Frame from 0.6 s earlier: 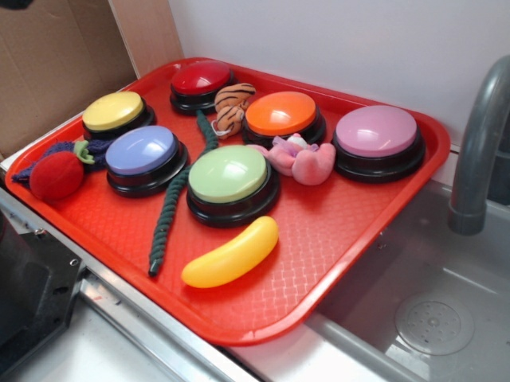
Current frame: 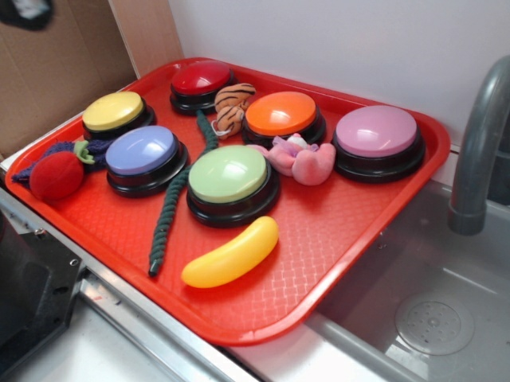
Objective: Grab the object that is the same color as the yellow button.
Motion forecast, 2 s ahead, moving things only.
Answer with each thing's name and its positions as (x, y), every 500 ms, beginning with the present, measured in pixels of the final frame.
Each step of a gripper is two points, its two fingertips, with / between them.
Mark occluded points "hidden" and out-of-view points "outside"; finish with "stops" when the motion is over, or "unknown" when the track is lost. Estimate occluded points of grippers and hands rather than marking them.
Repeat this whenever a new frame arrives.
yellow toy banana: (233, 256) (233, 256) (233, 256) (232, 263) (231, 270)
robot's right gripper: (10, 21)/(50, 34) (145, 135)/(195, 154) (217, 241)/(274, 268) (225, 272)/(273, 294) (227, 260)/(267, 279)

